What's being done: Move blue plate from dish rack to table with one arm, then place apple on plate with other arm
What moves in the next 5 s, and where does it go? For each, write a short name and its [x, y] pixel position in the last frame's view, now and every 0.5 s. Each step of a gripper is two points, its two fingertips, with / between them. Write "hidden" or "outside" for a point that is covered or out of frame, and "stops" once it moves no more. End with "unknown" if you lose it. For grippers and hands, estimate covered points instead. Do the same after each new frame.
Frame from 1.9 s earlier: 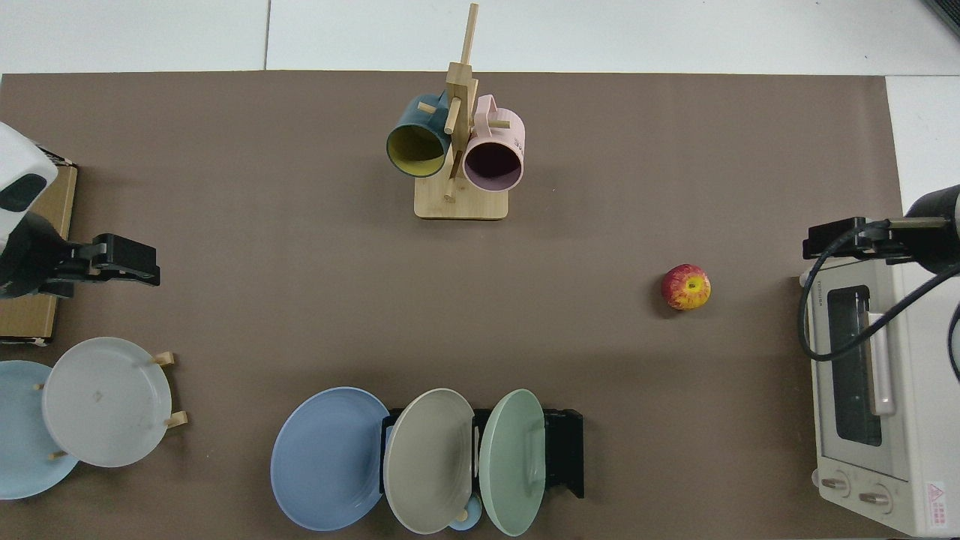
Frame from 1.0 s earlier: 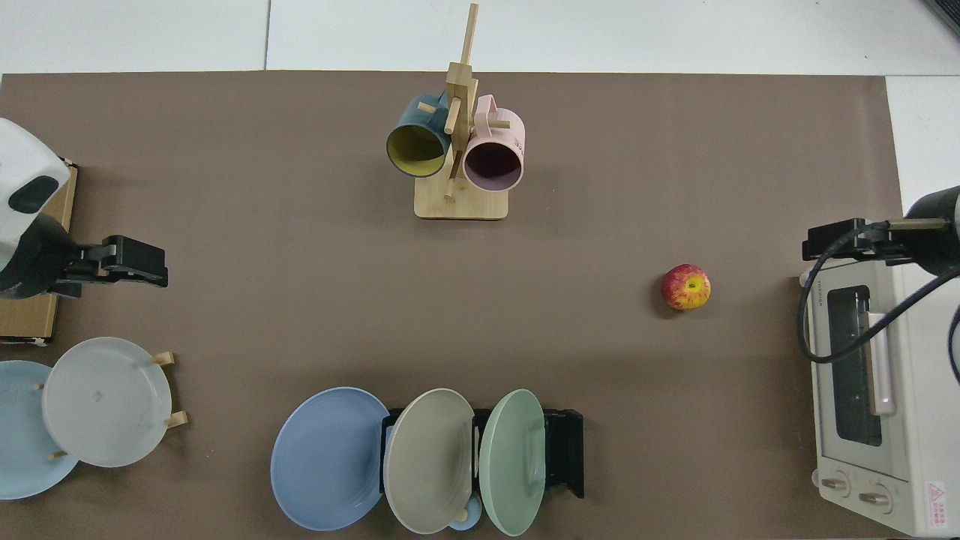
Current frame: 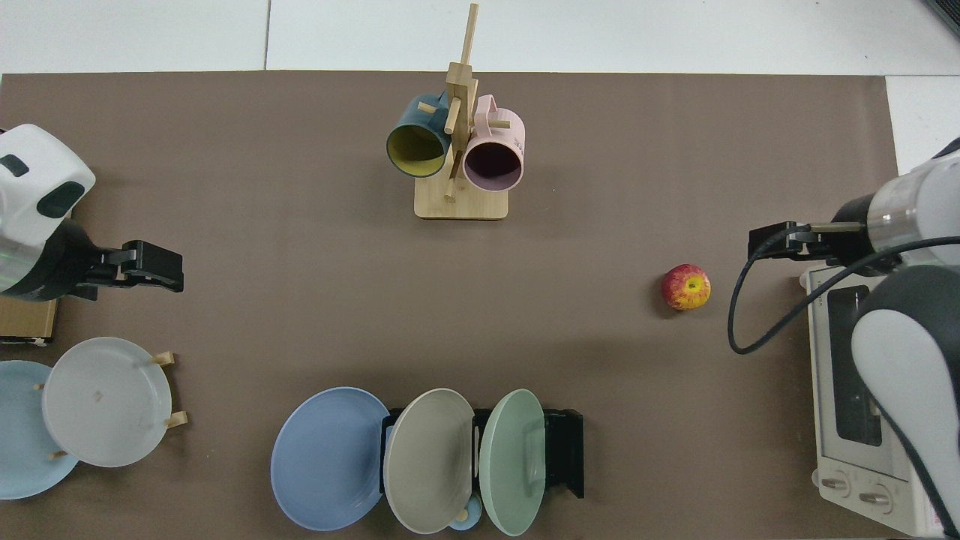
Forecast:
blue plate: [330, 459] [330, 459] [330, 459] [330, 459] [330, 459] [332, 458] [335, 451] [315, 420] [324, 332] [390, 288] [448, 280]
red-yellow apple: [686, 287] [686, 287] [686, 287] [686, 287] [686, 287] [687, 279] [697, 265] [733, 257] [775, 259] [774, 260] [753, 262]
robot's left gripper: [177, 283]/[95, 293] [248, 343]/[166, 351] [309, 426]/[235, 432] [313, 441]/[243, 446] [309, 444]/[262, 447] [288, 442]/[280, 442] [296, 453]/[290, 453] [261, 435]/[254, 436] [249, 340]/[242, 342] [333, 286]/[329, 289] [410, 302]/[406, 305]
robot's right gripper: [834, 257]/[760, 252] [751, 258]/[690, 256] [723, 274]/[668, 272] [712, 286]/[660, 285] [704, 288]/[659, 287] [690, 284]/[651, 285] [714, 260]/[670, 260] [749, 253]/[700, 253] [797, 255]/[744, 253] [792, 256]/[739, 255] [778, 259]/[725, 260]

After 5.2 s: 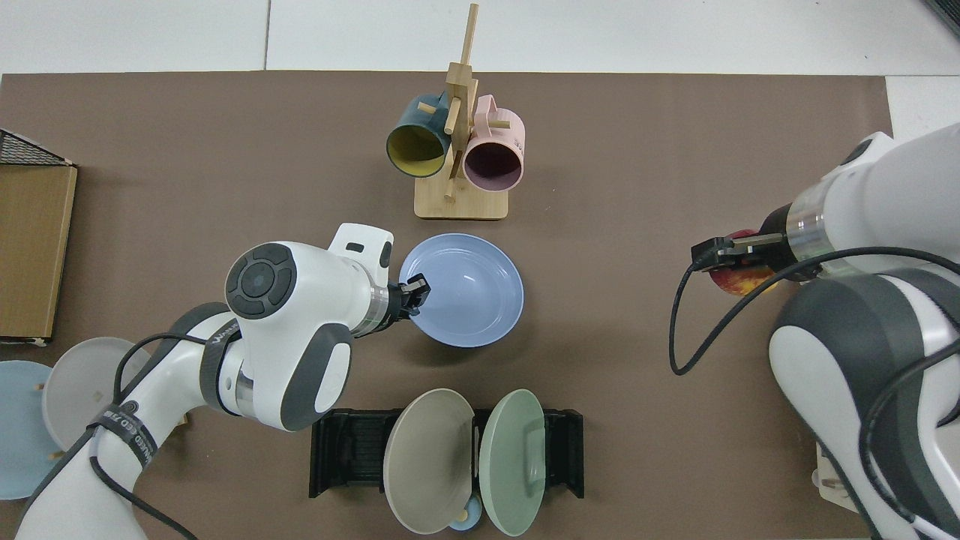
red-yellow apple: [741, 264] [689, 280] [627, 313] [567, 337] hidden hidden hidden [453, 306] stops
robot's left gripper: [416, 309]/[412, 311] [422, 307]/[392, 325] [346, 279]/[290, 309] [185, 292]/[106, 312] [158, 301]/[76, 316] [160, 300]/[78, 315] [163, 298]/[81, 312] [165, 298]/[83, 312] [167, 294]/[85, 308] stops
robot's right gripper: [760, 261]/[707, 264] [702, 274]/[649, 285] [646, 301]/[594, 320] [567, 332]/[519, 358] [479, 320]/[438, 342] [468, 305]/[431, 325] [474, 298]/[434, 318] [482, 276]/[430, 301] [542, 274]/[482, 306] [622, 283]/[555, 320] [739, 242]/[670, 259]

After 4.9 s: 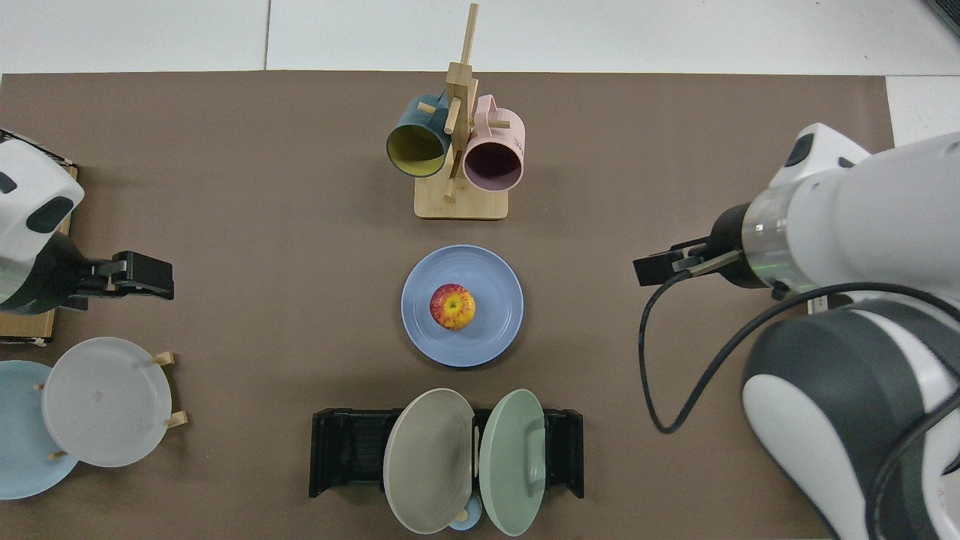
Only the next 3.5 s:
robot's right gripper: [712, 249]/[644, 270] [834, 231]/[764, 235] [865, 246]/[793, 249] [879, 244]/[804, 247] [892, 244]/[816, 245] [882, 243]/[806, 246] stops

